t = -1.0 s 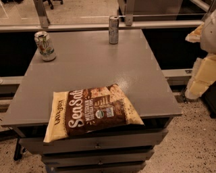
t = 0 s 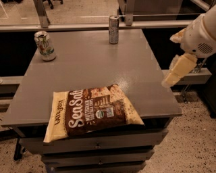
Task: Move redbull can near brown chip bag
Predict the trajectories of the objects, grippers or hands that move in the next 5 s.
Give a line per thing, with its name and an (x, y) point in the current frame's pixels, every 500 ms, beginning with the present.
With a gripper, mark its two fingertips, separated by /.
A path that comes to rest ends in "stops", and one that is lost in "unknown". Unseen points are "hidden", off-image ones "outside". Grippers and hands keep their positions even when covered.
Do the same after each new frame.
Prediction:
silver Red Bull can: (114, 30) (114, 30) (114, 30) (114, 30) (114, 30) (114, 30) (114, 30) (114, 30) (114, 30) (113, 33) (111, 37)
white robot gripper with yellow fingers: (165, 84)/(171, 39) (149, 75)/(159, 36) (133, 65)/(147, 33) (122, 58)/(139, 31) (119, 53)/(140, 30) (115, 47)/(137, 27) (112, 39)/(129, 22) (109, 33)/(121, 19) (107, 29)/(112, 21) (107, 30)/(112, 24) (105, 34)/(109, 28)

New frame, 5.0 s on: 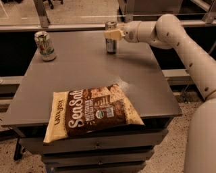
silver Red Bull can: (111, 37) (115, 44) (126, 55) (136, 61) (141, 64) (140, 66) (138, 67) (140, 67) (142, 69) stops
white robot gripper with yellow fingers: (105, 34)/(109, 28) (108, 42)/(113, 35) (118, 52)/(124, 43) (128, 58)/(134, 50) (133, 62)/(140, 53) (131, 63)/(138, 55) (129, 65)/(136, 56) (128, 67)/(139, 56) (122, 78)/(146, 56) (127, 80)/(153, 57) (146, 86)/(173, 59)

